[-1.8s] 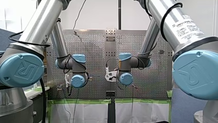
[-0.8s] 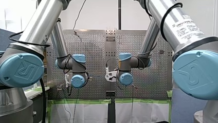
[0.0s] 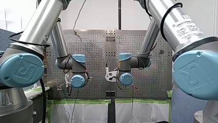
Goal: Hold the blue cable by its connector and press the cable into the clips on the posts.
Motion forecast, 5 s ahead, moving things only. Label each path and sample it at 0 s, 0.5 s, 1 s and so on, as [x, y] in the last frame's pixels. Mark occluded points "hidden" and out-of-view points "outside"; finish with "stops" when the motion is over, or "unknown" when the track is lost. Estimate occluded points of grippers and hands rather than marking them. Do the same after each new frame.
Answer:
blue cable: [78, 93] [78, 93] [78, 93] [78, 93] [77, 96] [77, 96] [77, 97] [77, 96] [77, 93] [77, 89] [77, 86]
robot's left gripper: [86, 75] [86, 75] [86, 75] [86, 75] [85, 81] [85, 81] [85, 81] [85, 80] [85, 74] [84, 69] [83, 64]
robot's right gripper: [116, 73] [116, 73] [116, 73] [116, 73] [116, 73] [116, 73] [118, 84] [119, 92] [114, 84] [109, 73] [110, 60]

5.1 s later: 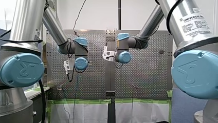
blue cable: [77, 84] [77, 80] [76, 78] [74, 78] [72, 80] [70, 80] [64, 77] [63, 76] [63, 76] [62, 75] [61, 74]
robot's left gripper: [83, 62] [81, 52] [81, 44] [78, 40] [75, 38] [71, 35] [67, 31] [68, 34] stops
robot's right gripper: [111, 57] [109, 44] [106, 48] [102, 42] [99, 36] [99, 32] [98, 29] [98, 29] [99, 30] [99, 31] [99, 35]

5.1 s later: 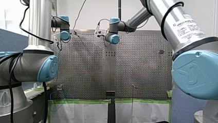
blue cable: [61, 74] [61, 73] [61, 73] [63, 75] [64, 77] [67, 78] [69, 78] stops
robot's left gripper: [67, 34] [68, 36] [68, 36] [67, 38] [69, 40] [69, 42] [69, 34] [69, 30] [72, 30] stops

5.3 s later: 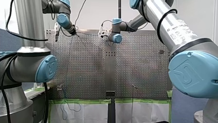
blue cable: [69, 78] [69, 78] [69, 78] [69, 78] [69, 78] [69, 78] [68, 78] [68, 77] [67, 74] [67, 70] [71, 66]
robot's left gripper: [74, 32] [79, 32] [80, 32] [81, 34] [81, 34] [80, 33] [81, 33] [81, 33] [83, 35] [86, 40] [92, 46]
robot's right gripper: [102, 35] [102, 35] [102, 35] [102, 35] [102, 35] [102, 35] [102, 35] [102, 36] [104, 42] [107, 49] [111, 55]

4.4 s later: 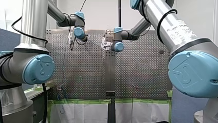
blue cable: [67, 70] [70, 67] [74, 63] [77, 63] [79, 64] [82, 66] [84, 68] [86, 69] [88, 70] [89, 70] [90, 70]
robot's left gripper: [85, 39] [91, 45] [96, 56] [96, 64] [98, 72] [100, 75] [105, 80] [114, 87] [118, 92] [122, 95] [124, 92]
robot's right gripper: [107, 48] [110, 54] [114, 59] [117, 63] [120, 69] [126, 83] [134, 96] [140, 97] [143, 93] [143, 91] [148, 91]

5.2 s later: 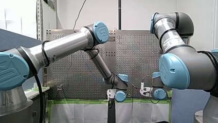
robot's left gripper: [123, 91] [122, 89] [120, 87] [120, 87] [121, 87] [122, 86] [124, 87] [124, 88] [124, 88] [125, 87] [125, 89]
robot's right gripper: [149, 91] [149, 89] [151, 87] [153, 86] [155, 84] [158, 83] [159, 82] [158, 83] [158, 85] [158, 84] [157, 82]

